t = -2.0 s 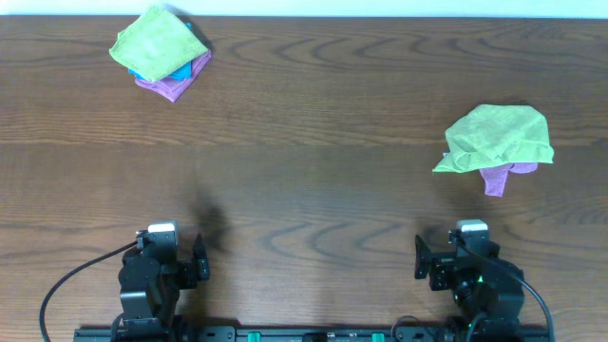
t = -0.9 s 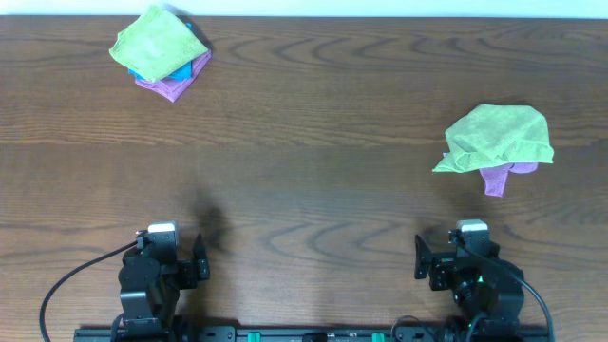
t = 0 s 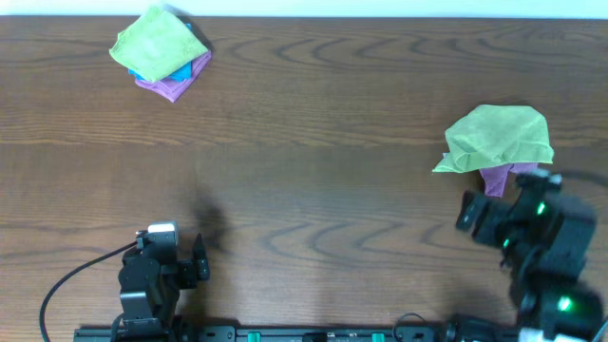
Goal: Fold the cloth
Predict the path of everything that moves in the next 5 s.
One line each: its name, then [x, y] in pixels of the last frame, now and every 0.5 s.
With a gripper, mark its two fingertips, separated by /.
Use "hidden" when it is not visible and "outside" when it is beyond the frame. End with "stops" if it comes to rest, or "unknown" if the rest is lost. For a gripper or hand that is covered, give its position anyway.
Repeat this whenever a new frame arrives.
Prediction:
green cloth with white tag: [497, 140] [497, 140] [497, 140] [497, 140] [473, 141] [384, 195] [352, 187] [342, 179] [372, 169] stops
robot's left gripper: [152, 238]/[199, 236] [152, 238]/[199, 236] [152, 238]/[199, 236] [152, 238]/[199, 236] [152, 238]/[199, 236] [152, 238]/[199, 236] [152, 238]/[199, 236] [152, 238]/[199, 236] [152, 238]/[199, 236] [152, 238]/[199, 236] [171, 225]/[215, 225]
robot's right gripper: [467, 192]/[519, 208] [495, 126]/[547, 143] [487, 124]/[536, 136] [486, 135]/[501, 141] [494, 105]/[494, 105] [391, 171]/[391, 171] [375, 199]/[375, 199] [348, 159]/[348, 159] [410, 144]/[463, 143] [401, 183]/[448, 191] [405, 206]/[440, 224]

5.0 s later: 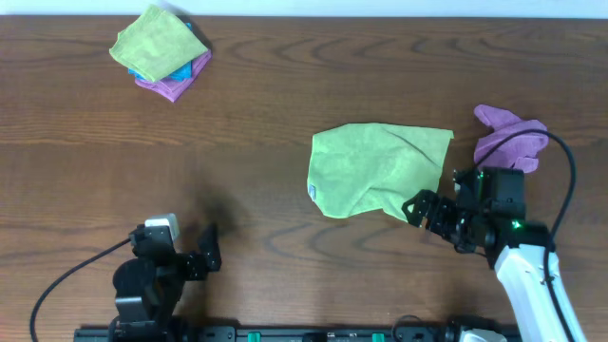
green cloth with white tag: [376, 168] [376, 168] [376, 168] [376, 168] [378, 168] [379, 168] [380, 169] [377, 166] [355, 139] [335, 104] [337, 63]
robot's left gripper: [171, 225]/[215, 225] [206, 182]/[243, 177] [266, 180]/[294, 162] [300, 189]/[325, 169] [318, 198]/[343, 178] [334, 192]/[334, 192] [337, 195]/[337, 195] [336, 195]/[337, 194] [288, 129]/[289, 129] [278, 72]/[278, 72] [274, 51]/[275, 50]
robot's right gripper: [405, 206]/[440, 224] [408, 206]/[434, 223] [407, 199]/[428, 218] [405, 198]/[425, 218] [405, 198]/[425, 218] [405, 201]/[426, 223] [408, 195]/[427, 214] [404, 209]/[406, 211] [405, 131]/[405, 131] [406, 74]/[406, 74] [407, 55]/[407, 55]

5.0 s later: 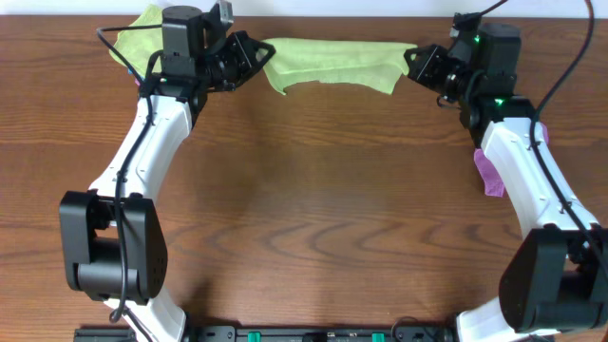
green cloth with white tag: [337, 63] [333, 110] [333, 138] [331, 168] [331, 171] [332, 157] [330, 150] [329, 144] [329, 139] stops
robot's left gripper: [274, 51]/[275, 50] [271, 118]/[272, 117] [274, 171]/[274, 171] [269, 216]/[270, 216] [270, 218]/[271, 218] [275, 190]/[275, 190] [273, 155]/[274, 155] [272, 126]/[273, 125] [272, 126]/[272, 126] [250, 126]/[269, 115] [249, 115]/[267, 104]
robot's right gripper: [407, 55]/[407, 55] [400, 116]/[400, 116] [404, 155]/[404, 155] [397, 204]/[397, 204] [400, 205]/[400, 205] [400, 174]/[400, 174] [399, 145]/[399, 145] [399, 129]/[399, 129] [392, 126]/[392, 126] [388, 123]/[406, 127] [389, 117]/[420, 127]

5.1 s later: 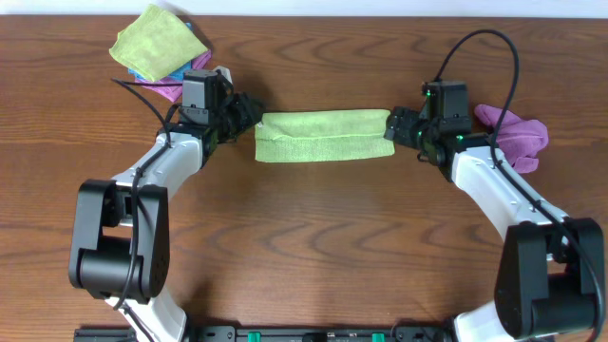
green cloth with white tag: [325, 136] [325, 136] [325, 136] [325, 136] [323, 135] [321, 134] [314, 131] [302, 129] [295, 130] [292, 132] [289, 133]
robot's left gripper: [253, 111]/[265, 104] [284, 115]/[285, 115] [284, 127]/[284, 127] [283, 130]/[284, 129] [283, 130]/[284, 129] [283, 130]/[284, 129] [283, 130]/[284, 129] [283, 129]/[284, 129] [277, 122]/[277, 122] [258, 106]/[259, 105] [250, 105]/[251, 105]
robot's right gripper: [389, 120]/[421, 130] [388, 121]/[419, 135] [378, 123]/[405, 138] [373, 126]/[398, 141] [369, 127]/[383, 136] [371, 122]/[371, 122] [343, 110]/[343, 110] [313, 97]/[313, 97] [294, 110]/[294, 110] [286, 114]/[286, 114] [274, 117]/[274, 117]

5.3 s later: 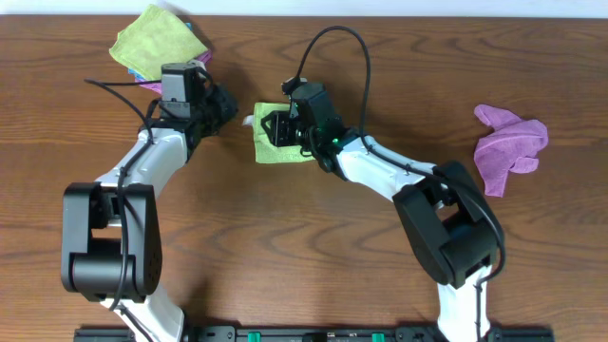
robot's left gripper: [235, 98]/[235, 98] [225, 96]/[226, 96] [223, 96]/[223, 95] [214, 92]/[218, 89] [213, 106]/[228, 93] [215, 115]/[238, 93] [219, 124]/[244, 100] [236, 133]/[260, 109] [243, 152]/[268, 127] [254, 161]/[282, 136] [254, 159]/[281, 133]
robot's right gripper: [262, 123]/[275, 123] [255, 138]/[269, 138] [247, 152]/[262, 149] [255, 150]/[272, 146] [275, 141]/[314, 128] [344, 138]/[389, 125] [393, 174]/[442, 166] [411, 226]/[459, 227] [413, 229]/[461, 232] stops

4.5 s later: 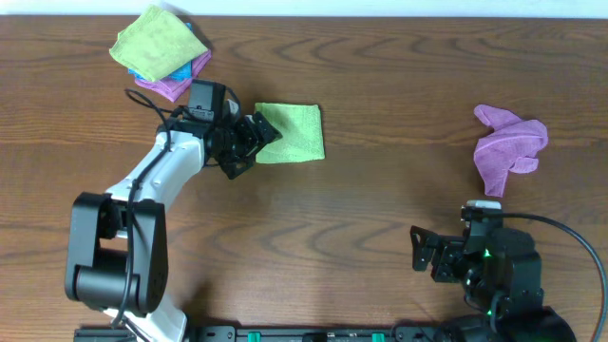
green cloth with white tag: [288, 133] [288, 133] [292, 131] [284, 100] [243, 26] [196, 2] [171, 19] [168, 26] [168, 31] [165, 34] [164, 35]
robot's left gripper: [254, 161]/[282, 136] [254, 159]/[281, 133] [273, 149]/[287, 135] [287, 98]/[287, 97] [238, 20]/[239, 19] outside [160, 7]/[160, 6] [153, 32]/[161, 20] [158, 61]/[173, 42] [143, 76]/[173, 50] [121, 69]/[160, 43]

